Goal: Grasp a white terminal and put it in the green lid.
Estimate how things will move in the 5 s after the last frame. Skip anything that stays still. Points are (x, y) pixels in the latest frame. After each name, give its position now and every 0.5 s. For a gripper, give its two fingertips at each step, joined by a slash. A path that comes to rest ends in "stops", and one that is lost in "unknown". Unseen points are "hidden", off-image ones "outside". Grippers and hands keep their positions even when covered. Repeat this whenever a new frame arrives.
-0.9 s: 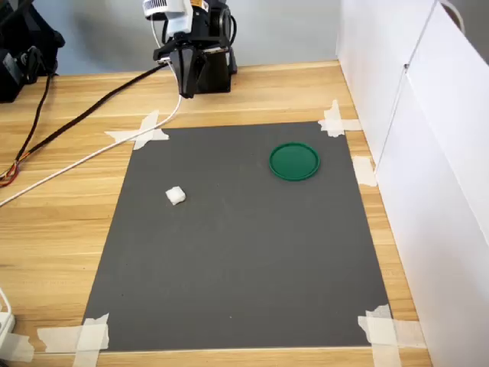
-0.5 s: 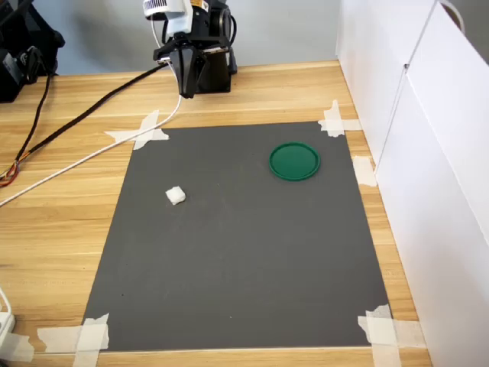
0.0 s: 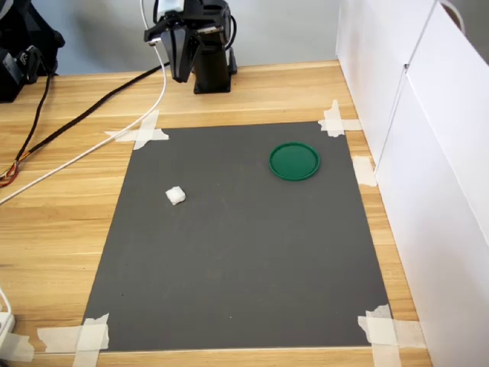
gripper: (178, 77)/(178, 77) (164, 86)/(164, 86) (150, 99)/(150, 99) (154, 117)/(154, 117) (149, 133)/(149, 133) (172, 128)/(172, 128) (179, 127)/(159, 137) (162, 131)/(119, 150) (163, 129)/(129, 154) (166, 149)/(130, 173) (175, 162)/(140, 187)

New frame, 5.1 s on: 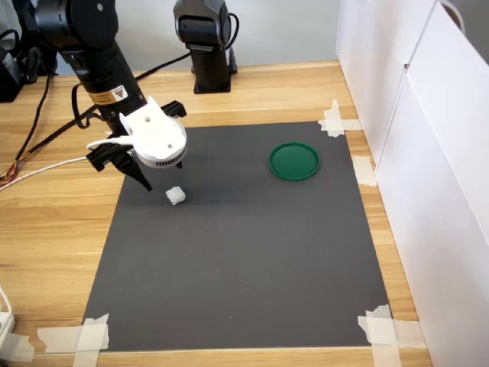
white terminal: (176, 196) (176, 196) (176, 196) (176, 196) (197, 183) (247, 150) (276, 146) (298, 150) (285, 153) stops
gripper: (179, 164)/(145, 188) (192, 169)/(161, 193) (189, 177)/(158, 200) (191, 184)/(164, 206) (183, 188)/(170, 199) (241, 147)/(231, 159) (300, 132)/(295, 145) (301, 143)/(296, 156) (295, 139)/(287, 159) (234, 123)/(232, 124) (194, 70)/(194, 70)

